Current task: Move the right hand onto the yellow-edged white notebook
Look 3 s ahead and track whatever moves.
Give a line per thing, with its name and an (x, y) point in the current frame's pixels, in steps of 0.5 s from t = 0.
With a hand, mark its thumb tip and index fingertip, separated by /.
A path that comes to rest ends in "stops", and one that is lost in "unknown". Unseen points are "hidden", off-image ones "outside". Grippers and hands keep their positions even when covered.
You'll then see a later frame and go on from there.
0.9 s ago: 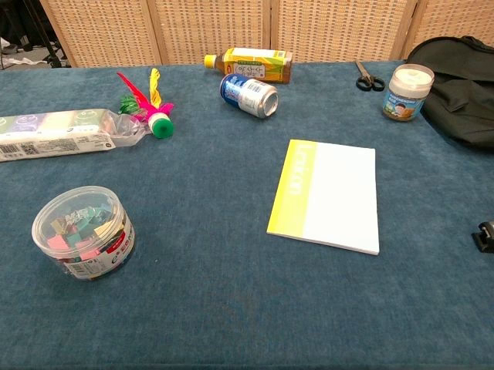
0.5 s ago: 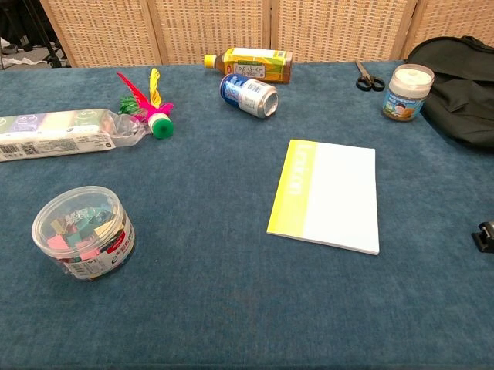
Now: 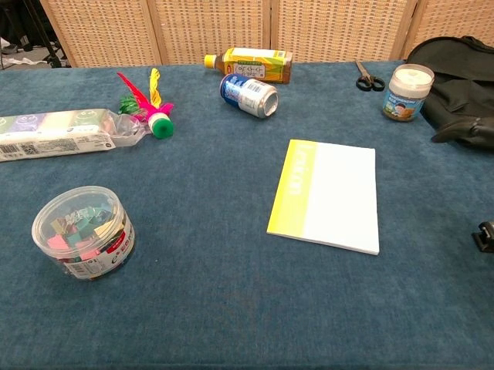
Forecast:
black stapler: (486, 237) (486, 237) (485, 222) (447, 167) (359, 140) (327, 162) (325, 167)
right robot hand: (492, 197)/(433, 140) (484, 258)/(433, 198) (491, 236)/(466, 204) (450, 178)/(423, 157) (346, 150)/(321, 132) (310, 186)/(283, 148) (319, 167)/(274, 94)

